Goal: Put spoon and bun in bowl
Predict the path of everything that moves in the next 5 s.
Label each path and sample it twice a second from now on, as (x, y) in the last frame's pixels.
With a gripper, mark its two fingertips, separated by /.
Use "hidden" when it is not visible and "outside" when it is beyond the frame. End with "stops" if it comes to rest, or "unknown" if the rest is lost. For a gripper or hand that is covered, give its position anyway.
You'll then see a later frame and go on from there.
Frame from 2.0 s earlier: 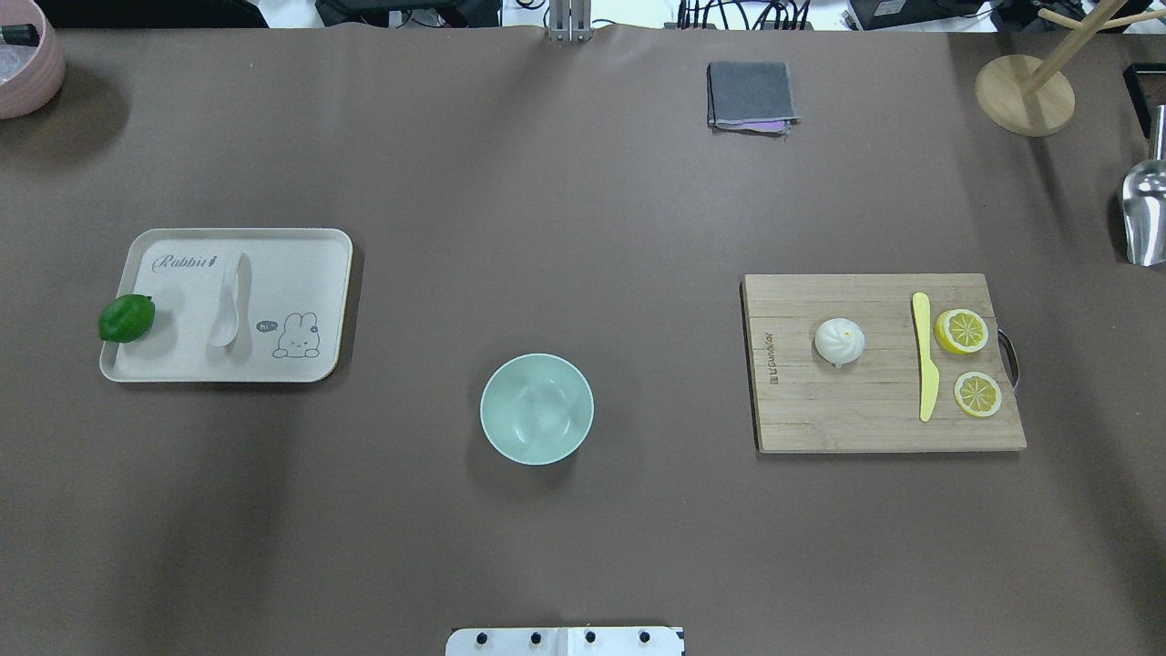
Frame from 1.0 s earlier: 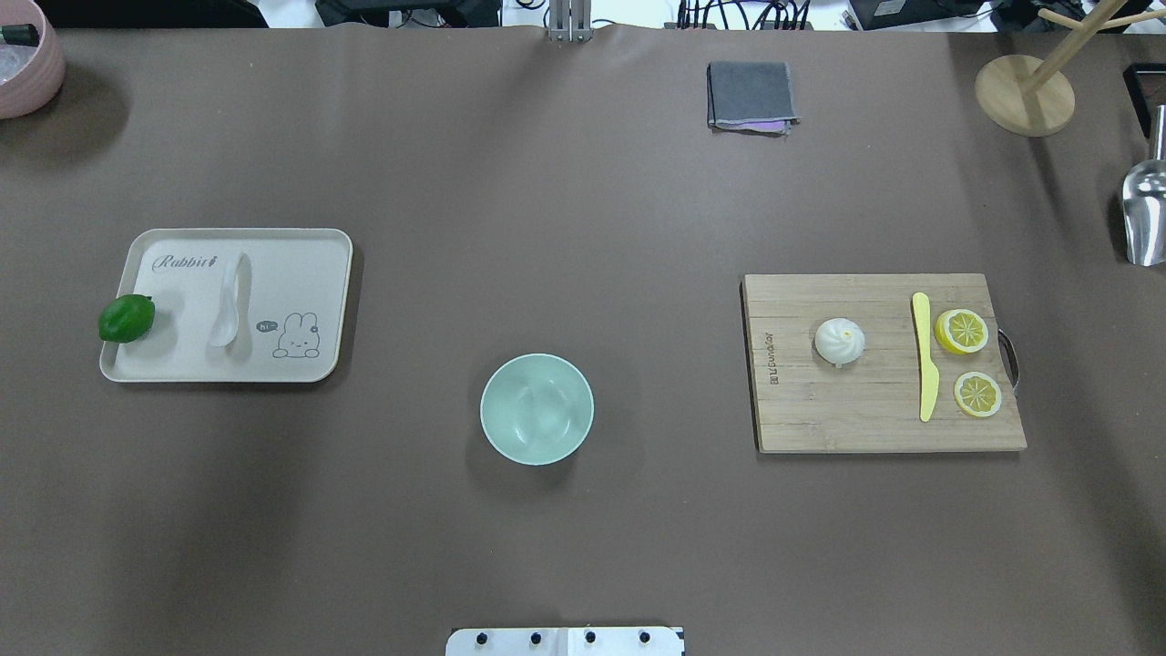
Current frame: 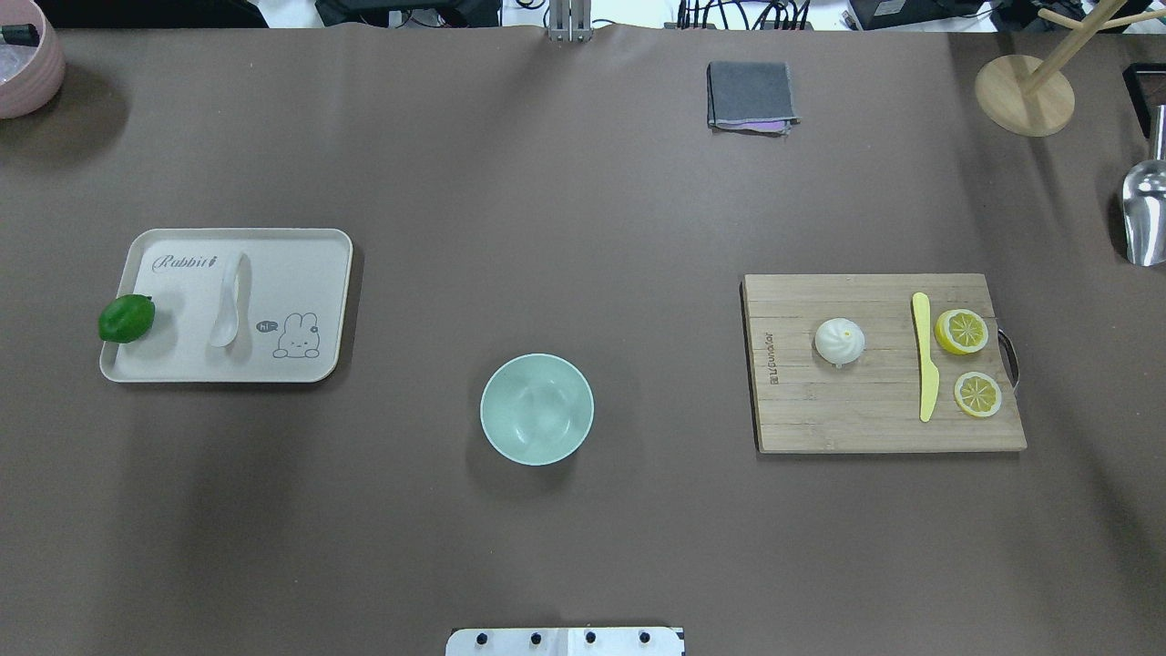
white ceramic spoon: (224, 308) (224, 308) (224, 308) (224, 308) (224, 308) (224, 308) (228, 308) (226, 308) (233, 302) (240, 295) (324, 307)
robot's left gripper: outside outside (47, 236)/(115, 235) (149, 261)/(209, 258) (194, 271)/(239, 267) (222, 279)/(252, 278) (226, 280)/(254, 279) (222, 283)/(248, 282) (225, 281)/(241, 280) (245, 266)/(256, 266) (317, 271)/(328, 267)
robot's right gripper: outside (1006, 248)/(1079, 242) (888, 274)/(962, 277) (857, 290)/(932, 292) stops

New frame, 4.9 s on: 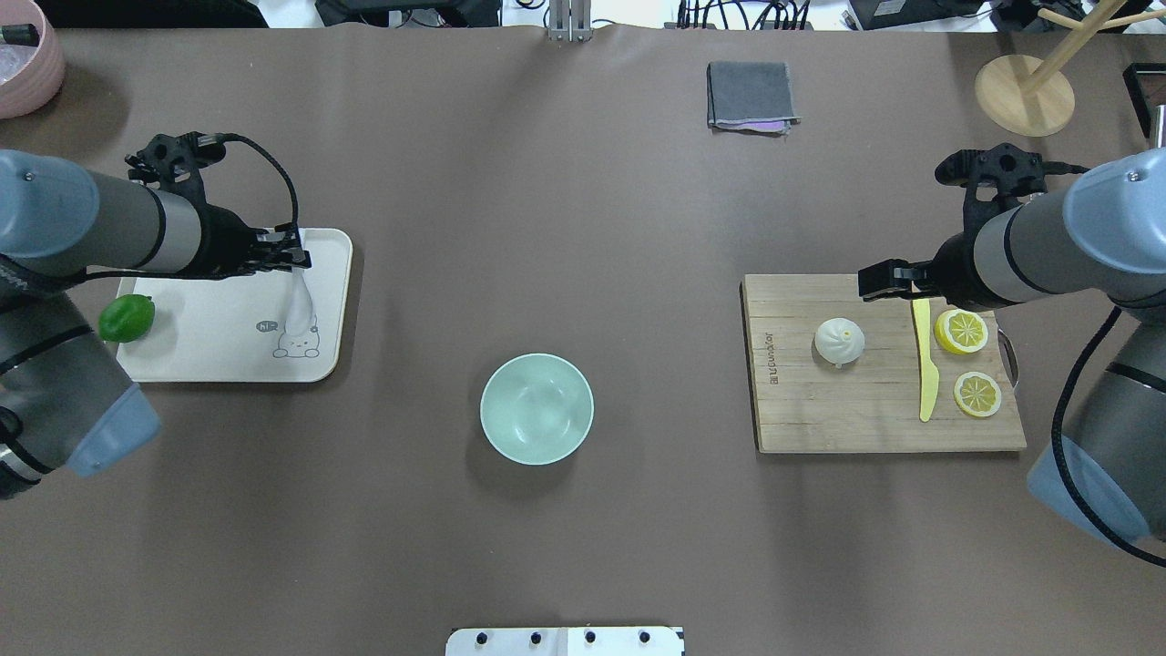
white ceramic spoon: (299, 299) (426, 342) (496, 376) (532, 379) (534, 392) stops
robot's left gripper: (298, 264)/(309, 261) (422, 304)/(432, 300) (489, 338)/(499, 334) (509, 362)/(522, 357) (446, 349)/(506, 331) (247, 279)/(314, 276) (140, 253)/(207, 257) stops
robot's right gripper: (861, 293)/(936, 294) (857, 295)/(932, 296) (856, 296)/(931, 297) (855, 297)/(929, 297) (849, 298)/(923, 298) (831, 314)/(903, 310) (812, 337)/(876, 331) (820, 340)/(848, 338) (757, 322)/(773, 322) (637, 345)/(647, 347) (558, 409)/(567, 411)

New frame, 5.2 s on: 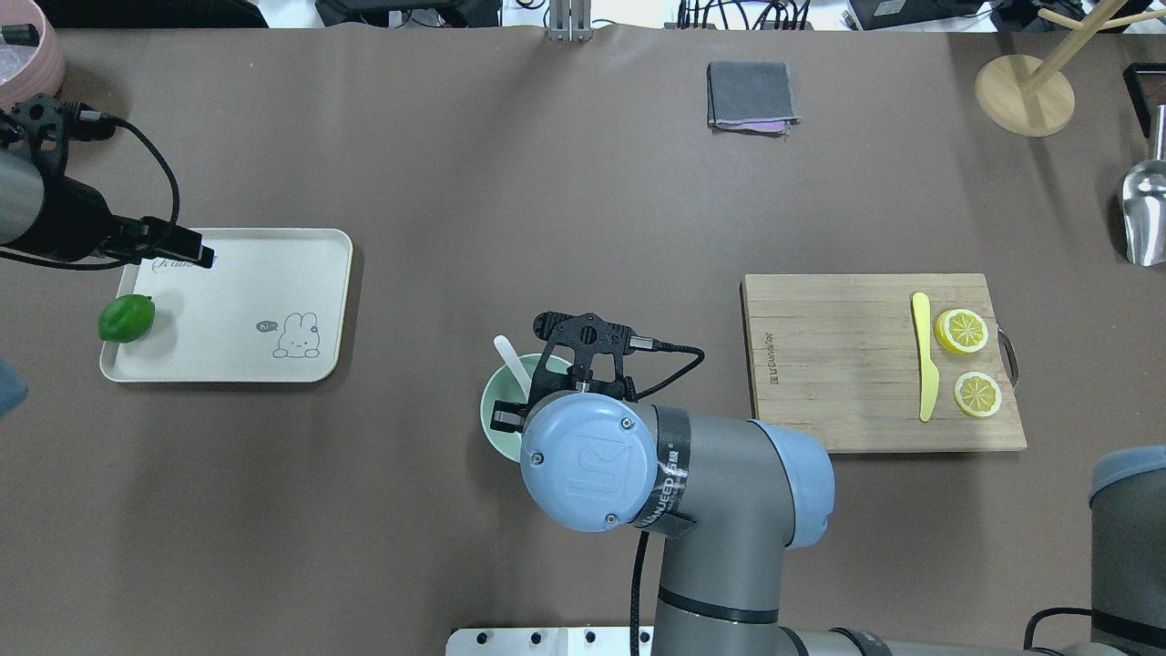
robot's left gripper: (143, 255)/(209, 259) (142, 257)/(208, 261) (109, 253)/(175, 259) outside outside outside outside stops
robot's right gripper: (547, 416)/(557, 418) (501, 385)/(558, 395) (544, 299)/(624, 310) (716, 205)/(794, 203) (983, 174)/(1057, 161) outside outside outside outside outside outside

